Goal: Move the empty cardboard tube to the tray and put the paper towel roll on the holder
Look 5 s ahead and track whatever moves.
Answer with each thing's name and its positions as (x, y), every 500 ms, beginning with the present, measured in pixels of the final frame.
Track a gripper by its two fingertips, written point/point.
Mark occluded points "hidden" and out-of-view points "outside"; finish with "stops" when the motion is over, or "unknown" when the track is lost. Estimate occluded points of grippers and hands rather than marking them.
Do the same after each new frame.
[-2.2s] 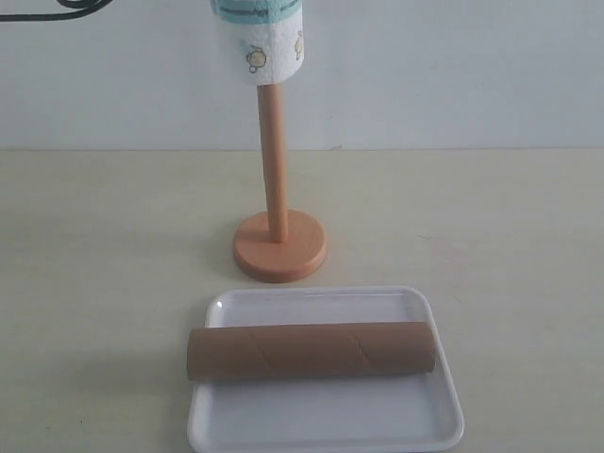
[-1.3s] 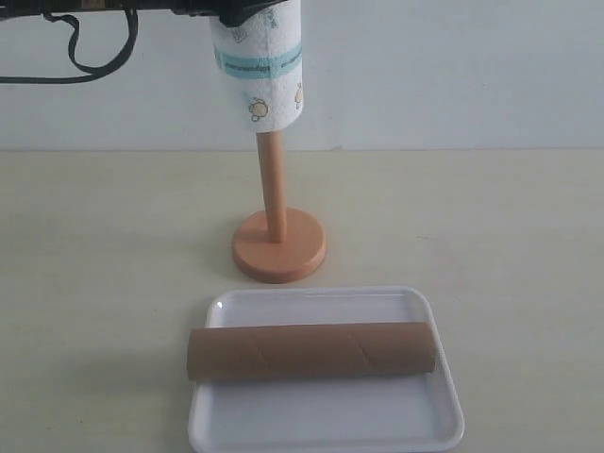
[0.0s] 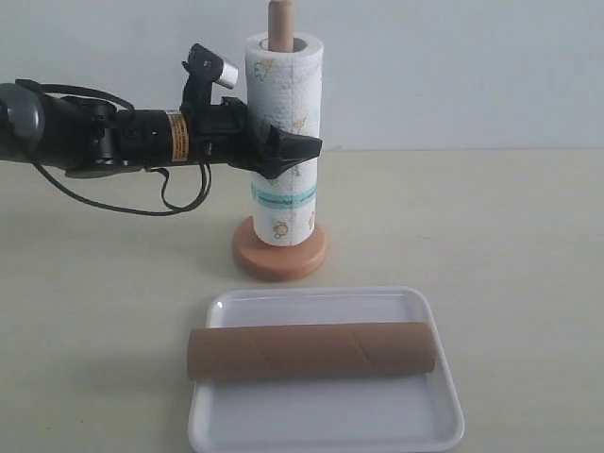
patterned white paper towel roll: (284, 141) (288, 147) (284, 148) (277, 154) stops
robot's left gripper: (289, 121)/(320, 145) (293, 131)/(324, 153) (290, 132)/(320, 154) (281, 125)/(322, 152) (282, 125)/(323, 152) (288, 134)/(325, 166) (234, 110)/(258, 141) (137, 94)/(155, 102) (118, 87)/(135, 62) (111, 164)/(124, 132) (83, 217)/(93, 219)

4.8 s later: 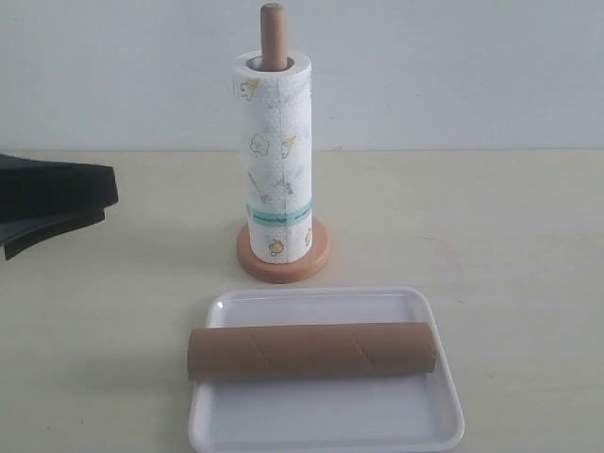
robot's left gripper: (95, 199)/(107, 184) (66, 208)/(73, 233) (55, 195)/(56, 200) outside outside outside outside outside outside outside outside

